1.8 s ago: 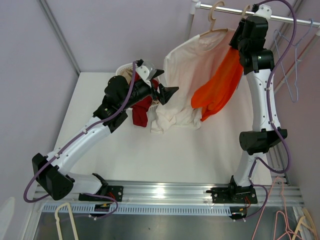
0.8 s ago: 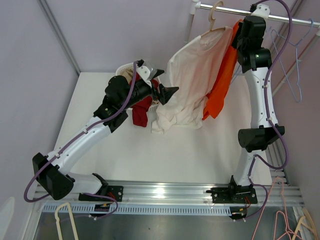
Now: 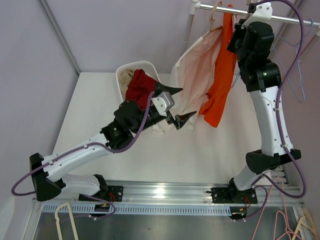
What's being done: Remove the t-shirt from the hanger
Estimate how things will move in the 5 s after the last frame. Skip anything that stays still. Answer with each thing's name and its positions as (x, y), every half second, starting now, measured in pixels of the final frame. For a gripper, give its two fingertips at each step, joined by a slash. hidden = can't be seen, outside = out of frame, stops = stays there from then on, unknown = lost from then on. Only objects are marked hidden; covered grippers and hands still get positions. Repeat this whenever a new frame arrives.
orange t-shirt: (221, 77) (220, 79) (220, 80) (220, 79) (217, 90) (215, 98) (215, 100) (218, 100) (219, 93) (220, 82) (220, 72)
white t-shirt: (194, 83) (190, 83) (187, 83) (186, 83) (185, 85) (186, 87) (187, 86) (188, 85) stops
beige plastic hanger: (234, 36) (234, 44) (235, 50) (234, 50) (230, 51) (227, 55) (229, 57) (230, 55) (231, 54) (232, 55) (235, 56)
robot's left gripper: (183, 89)/(196, 111) (200, 120)/(212, 141) (204, 112)/(219, 129) (210, 115)/(211, 115) (205, 131)/(205, 131) (199, 149)/(199, 149) (204, 160)/(204, 160) (212, 170)/(212, 170) (210, 166)/(213, 172) (191, 136)/(208, 154) (190, 114)/(207, 128)
robot's right gripper: (234, 34)/(235, 34) (227, 44)/(228, 45) (230, 47)/(231, 47) (229, 47)/(229, 47) (226, 43)/(227, 43) (227, 45)/(228, 46) (230, 47)/(231, 47) (233, 44)/(234, 44) (233, 40)/(233, 40) (239, 36)/(239, 36) (236, 39)/(237, 39)

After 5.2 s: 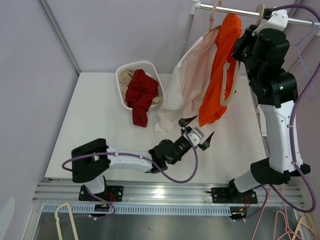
orange t-shirt: (220, 72) (221, 70) (217, 67) (215, 69) (211, 78) (205, 82) (204, 88) (195, 91) (160, 70) (122, 54) (137, 46)
beige plastic hanger: (237, 57) (237, 60) (230, 63) (229, 65) (232, 73) (240, 90) (242, 89) (239, 72) (235, 55) (235, 43) (236, 40)
robot's left gripper: (197, 115)/(213, 130) (208, 106)/(224, 120) (216, 92)/(231, 105) (216, 90)/(216, 90) (209, 80)/(209, 80) (198, 48)/(198, 48) (196, 66)/(196, 66) (193, 62)/(193, 62) outside outside outside
robot's right gripper: (237, 41)/(238, 41) (236, 44)/(237, 44) (228, 46)/(229, 46) (229, 47)/(230, 47) (230, 59)/(230, 59) (234, 79)/(235, 79) (247, 73)/(247, 74) (239, 56)/(240, 56) (240, 38)/(241, 38) (241, 27)/(242, 27) (244, 25)/(244, 25)

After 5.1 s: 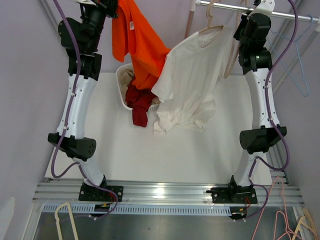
orange t-shirt: (139, 45) (135, 73) (138, 84) (138, 86) (138, 86) (140, 87) (143, 89) (145, 90) (145, 89) (144, 88) (142, 88)
white t-shirt: (189, 82) (189, 83) (189, 83) (189, 83) (189, 83) (191, 86) (193, 90) (193, 90) (194, 92) (196, 94) (197, 96)
beige plastic hanger: (237, 40) (234, 45) (239, 49) (238, 49) (241, 49) (239, 47) (237, 46) (236, 46) (236, 46) stops
beige plastic hanger: (206, 37) (206, 39) (206, 40) (206, 40) (206, 40) (207, 40) (209, 41) (209, 41) (211, 41) (213, 42) (214, 43)
robot's left gripper: outside (128, 29)/(128, 29) (139, 66)/(139, 66) (140, 77)/(146, 75) (132, 55)/(147, 55) (161, 59)/(171, 64) (175, 65)/(183, 72) (179, 65)/(187, 73) (186, 68)/(194, 77) (192, 72)/(200, 83) (192, 73)/(200, 83)
robot's right gripper: (243, 25)/(244, 26) (240, 35)/(240, 36) (242, 33)/(248, 35) (237, 26)/(255, 32) (214, 25)/(229, 30) (196, 30)/(209, 35) (196, 29)/(211, 33) (198, 29)/(214, 32) (206, 26)/(222, 29) (208, 26)/(220, 29) (220, 25)/(220, 25)

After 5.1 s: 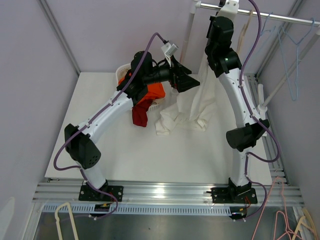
white t-shirt: (197, 97) (197, 96) (197, 93) (198, 98) (194, 100) (193, 103) (191, 105) (188, 111) (186, 116) (188, 113) (188, 107)
beige plastic hanger: (214, 43) (215, 42) (219, 44) (219, 60) (210, 65) (207, 65) (207, 62) (204, 56) (204, 53) (207, 57) (213, 71)
robot's left gripper: (192, 73)/(200, 83) (191, 73)/(199, 83) (186, 72)/(195, 84) (177, 93)/(188, 110) (192, 122)/(207, 140) (185, 115)/(203, 125) (191, 119)/(191, 119) (178, 125)/(178, 125) (171, 138)/(171, 138) (172, 125)/(172, 125) (180, 96)/(180, 96)
robot's right gripper: (220, 24)/(220, 24) (221, 24)/(221, 24) (226, 19)/(226, 19) (218, 42)/(218, 42) (209, 50)/(209, 50) (209, 50)/(209, 50) (209, 47)/(209, 47) (208, 38)/(208, 38) (212, 34)/(212, 34) (212, 36)/(212, 36) (216, 47)/(216, 47)

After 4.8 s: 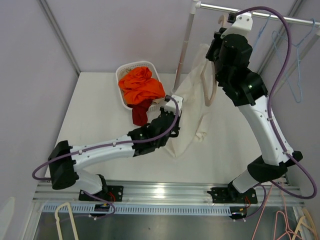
white t-shirt: (191, 104) (182, 113) (177, 108) (157, 80) (131, 70) (137, 87) (138, 93) stops
beige plastic hanger: (238, 46) (238, 46) (237, 46) (237, 46) (238, 46) (238, 46) (238, 45) (240, 43) (241, 44) (243, 46) (245, 48)
beige plastic hanger: (211, 64) (216, 84) (226, 87) (207, 66) (208, 47) (214, 40) (217, 38) (223, 34) (220, 38) (221, 41) (224, 43)
robot's left gripper: (177, 110)/(177, 110) (179, 70)/(179, 70) (168, 70)/(168, 70) (132, 15)/(132, 15) outside (120, 26)/(120, 26) (136, 64)/(136, 64) (137, 86)/(137, 86) (139, 89)/(140, 89) (133, 90)/(143, 86) (127, 89)/(141, 83)
robot's right gripper: (215, 41)/(215, 41) (215, 59)/(215, 59) (229, 59)/(229, 59) (209, 42)/(209, 42) (213, 23)/(213, 23) (219, 18)/(219, 18) (224, 14)/(224, 14) (234, 11)/(234, 11) (227, 20)/(227, 20) (227, 23)/(228, 23) (223, 27)/(234, 30)

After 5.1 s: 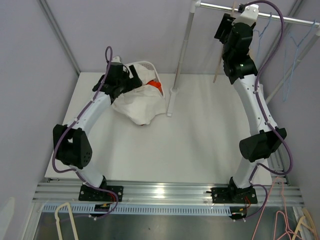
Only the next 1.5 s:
robot's left gripper: (126, 88)/(141, 82) (122, 85)/(139, 80) (116, 107)/(132, 106) (113, 131)/(128, 132)
robot's right gripper: (224, 25)/(239, 29) (246, 27)/(270, 36) (242, 92)/(263, 96) (219, 126)/(237, 126)

